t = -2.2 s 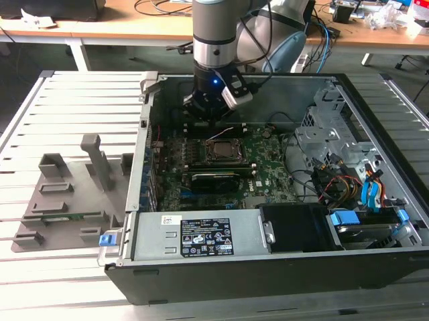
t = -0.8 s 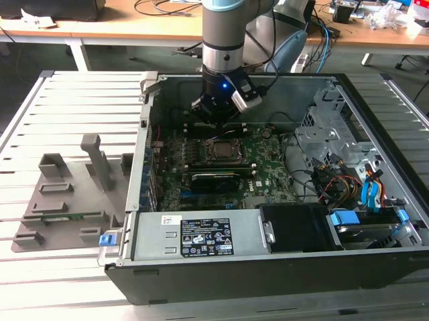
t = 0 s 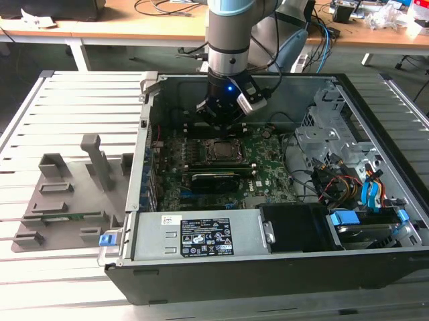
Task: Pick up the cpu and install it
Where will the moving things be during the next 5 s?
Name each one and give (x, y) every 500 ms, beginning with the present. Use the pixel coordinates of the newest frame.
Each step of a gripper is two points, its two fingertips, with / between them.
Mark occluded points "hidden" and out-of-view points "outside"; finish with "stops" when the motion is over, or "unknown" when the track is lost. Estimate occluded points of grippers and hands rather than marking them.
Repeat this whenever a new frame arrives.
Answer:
gripper: (222, 137)/(222, 137) (225, 138)/(225, 138) (227, 138)/(226, 139) (229, 139)/(229, 139) (229, 138)/(229, 138) (229, 138)/(229, 138) (230, 138)/(230, 138) (230, 139)/(230, 139) (230, 139)/(230, 139) (231, 136)/(230, 136) (232, 140)/(231, 140)

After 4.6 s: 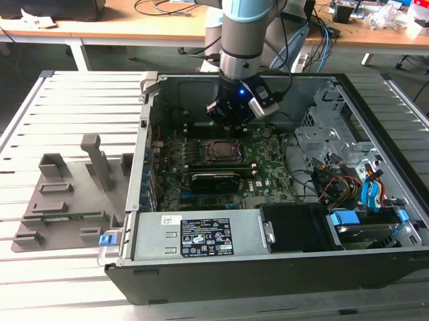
gripper: (231, 136)/(231, 137) (232, 141)/(231, 141) (232, 144)/(232, 144) (233, 146)/(232, 146) (233, 148)/(233, 148) (233, 150)/(233, 150) (234, 148)/(234, 148) (234, 146)/(234, 146) (235, 143)/(234, 143) (235, 140)/(235, 140) (236, 135)/(236, 135)

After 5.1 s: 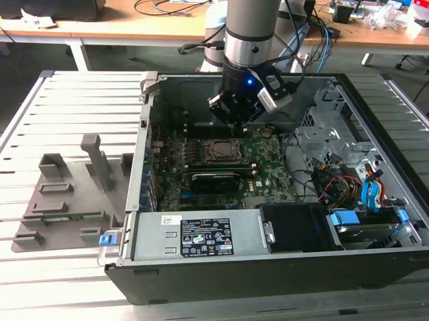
gripper: (236, 134)/(236, 134) (236, 132)/(236, 132) (236, 130)/(236, 130) (236, 130)/(236, 130) (237, 130)/(236, 130) (237, 132)/(237, 132) (239, 141)/(238, 141) (237, 145)/(237, 145) (235, 140)/(235, 140) (234, 137)/(234, 137) (233, 151)/(233, 151)

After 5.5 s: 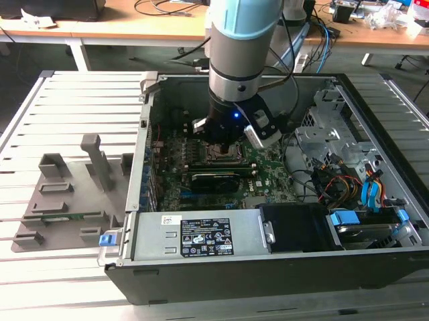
gripper: (225, 152)/(225, 152) (215, 157)/(215, 157) (209, 163)/(209, 163) (206, 165)/(206, 165) (204, 163)/(204, 163) (204, 164)/(204, 164) (204, 161)/(204, 161) (211, 156)/(210, 156) (217, 153)/(216, 153) (219, 152)/(218, 152) (219, 146)/(219, 146)

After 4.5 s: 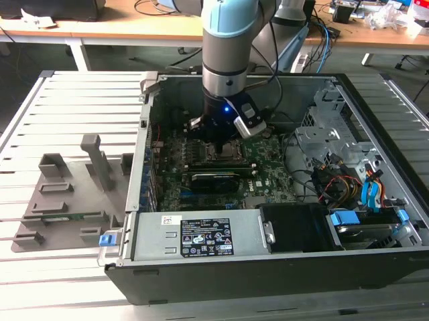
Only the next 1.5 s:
gripper: (219, 152)/(218, 152) (219, 146)/(219, 146) (220, 139)/(220, 139) (220, 134)/(220, 134)

